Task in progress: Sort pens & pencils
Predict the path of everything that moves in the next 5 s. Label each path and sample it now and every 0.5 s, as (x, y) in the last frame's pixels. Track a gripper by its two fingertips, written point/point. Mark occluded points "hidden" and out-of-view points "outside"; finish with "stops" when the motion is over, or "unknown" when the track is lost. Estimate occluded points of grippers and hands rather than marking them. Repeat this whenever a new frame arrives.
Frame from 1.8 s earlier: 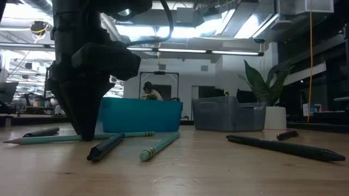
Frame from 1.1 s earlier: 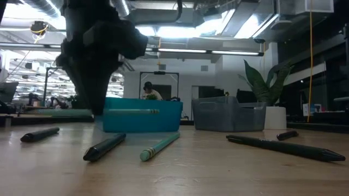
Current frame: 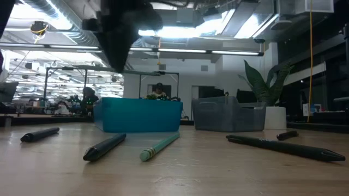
green pencil: (113, 71) (131, 73) (137, 79) (134, 88) hidden hidden hidden hidden hidden hidden hidden
robot's left gripper: (118, 72)/(119, 72) (130, 74)/(131, 74) (142, 79)/(143, 79) (133, 90)/(134, 90) (128, 100)/(129, 100) (130, 101)/(131, 101) (135, 112)/(136, 113) (141, 112)/(143, 112) (140, 111)/(145, 111) (154, 57)/(160, 56) (167, 99)/(176, 97)

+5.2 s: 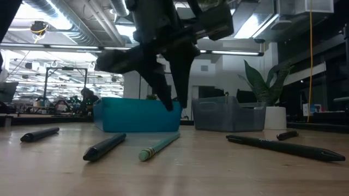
green pencil: (159, 147) (159, 147) (160, 147) (161, 147) (161, 147) (156, 146) (166, 118) (144, 79) (133, 73) (127, 75) (120, 77)
robot's left gripper: (173, 110)/(183, 107) (167, 117)/(176, 116) (169, 128)/(178, 127) (169, 143)/(178, 142) (167, 147)/(175, 147) (173, 142)/(174, 142) (179, 119)/(180, 119) (155, 77)/(155, 77) (148, 76)/(149, 76) (151, 77)/(152, 77) (123, 80)/(123, 80)

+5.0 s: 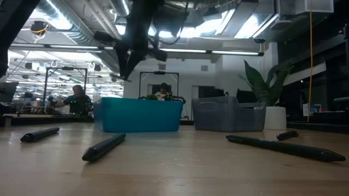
green pencil: (120, 77) (125, 88) (129, 97) hidden hidden hidden hidden hidden hidden hidden hidden
robot's left gripper: (123, 80)/(123, 80) (130, 90)/(130, 90) (130, 100)/(130, 100) (132, 106)/(133, 107) (135, 107)/(140, 107) (140, 87)/(145, 87) (100, 37)/(102, 36) (31, 29)/(30, 28) (15, 54)/(14, 54) (30, 63)/(31, 65) (49, 61)/(51, 63)
robot's right gripper: outside outside outside outside outside outside (238, 9)/(239, 11) (272, 17)/(275, 21) (290, 72)/(295, 74) (294, 95)/(300, 96) (260, 98)/(265, 100)

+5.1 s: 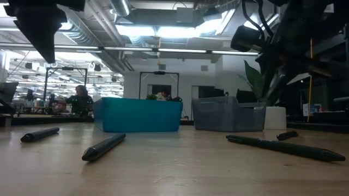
black pen: (287, 135) (287, 135) (287, 135) (287, 135) (287, 135) (286, 135) (285, 135) (302, 135) (302, 122) (272, 100) (245, 83)
robot's left gripper: (50, 60)/(52, 63) (67, 58)/(67, 61) (80, 54)/(81, 57) (85, 54)/(85, 57) (88, 52)/(89, 55) stops
robot's right gripper: (261, 99)/(266, 100) (264, 109)/(269, 110) (281, 121)/(287, 121) (282, 122)/(295, 123) (283, 129)/(298, 130) (284, 145)/(299, 145) (288, 143)/(293, 143) (298, 138)/(302, 138) (319, 123)/(324, 122) (285, 77)/(289, 77) (241, 84)/(244, 84)

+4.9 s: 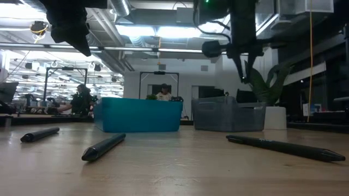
black pen: (246, 81) (236, 92) (228, 100) hidden hidden hidden hidden hidden hidden hidden hidden
black pen with white logo: (286, 148) (286, 148) (286, 148) (286, 148) (286, 148) (286, 148) (286, 148) (286, 148) (287, 148) (287, 148) (289, 131)
robot's right gripper: (244, 83)/(247, 83) (228, 90)/(230, 90) (225, 106)/(227, 106) (222, 107)/(228, 107) (226, 96)/(232, 96) (224, 53)/(233, 55) (251, 77)/(263, 78) (258, 123)/(269, 123) (263, 145)/(273, 144) (270, 156)/(280, 154) (273, 148)/(277, 147)

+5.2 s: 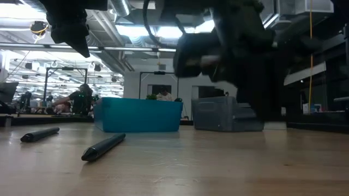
black pen with white logo: (290, 119) (270, 64) (219, 69) (210, 80) (232, 77) (231, 85) (229, 96) (229, 100) hidden hidden hidden
robot's left gripper: (87, 53)/(88, 56) (87, 53)/(88, 56) (86, 54)/(86, 57) (83, 56)/(83, 59) (57, 74)/(56, 79) (69, 71)/(68, 75) stops
robot's right gripper: (271, 123)/(274, 122) (254, 50)/(257, 50) (217, 69)/(220, 69) (209, 80)/(210, 80) (230, 78)/(232, 78) (229, 88)/(230, 88) (229, 93)/(230, 93) (230, 105)/(231, 105) (230, 111)/(241, 111) (218, 91)/(230, 91) (196, 33)/(211, 39)

